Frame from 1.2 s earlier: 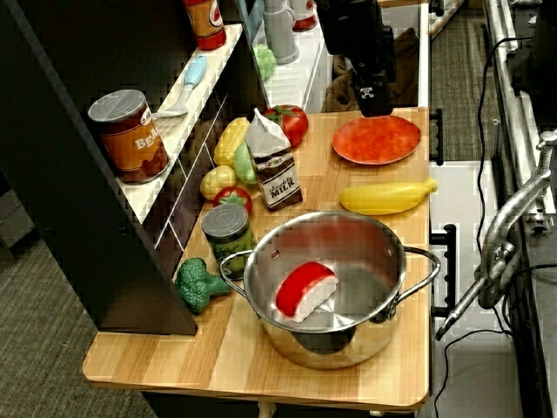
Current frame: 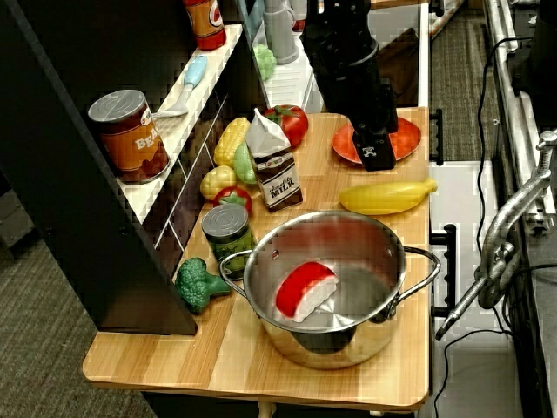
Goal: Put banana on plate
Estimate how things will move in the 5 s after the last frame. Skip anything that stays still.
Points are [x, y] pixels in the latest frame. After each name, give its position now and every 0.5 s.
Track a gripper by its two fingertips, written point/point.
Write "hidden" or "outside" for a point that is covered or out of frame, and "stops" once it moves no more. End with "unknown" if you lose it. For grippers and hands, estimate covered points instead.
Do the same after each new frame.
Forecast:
yellow toy banana: [386, 197] [386, 197] [386, 195] [386, 189] [388, 184] [391, 181] [395, 178] [415, 149] [435, 121] [434, 99] [433, 86]
black robot gripper: [380, 169]/[381, 134] [384, 175]/[384, 140] [383, 184]/[383, 149] [375, 196]/[376, 163] [374, 203]/[375, 170] [381, 201]/[381, 168] [388, 199]/[386, 166] [407, 171]/[405, 138] [426, 143]/[424, 110] [424, 119]/[422, 87] [422, 105]/[420, 74]

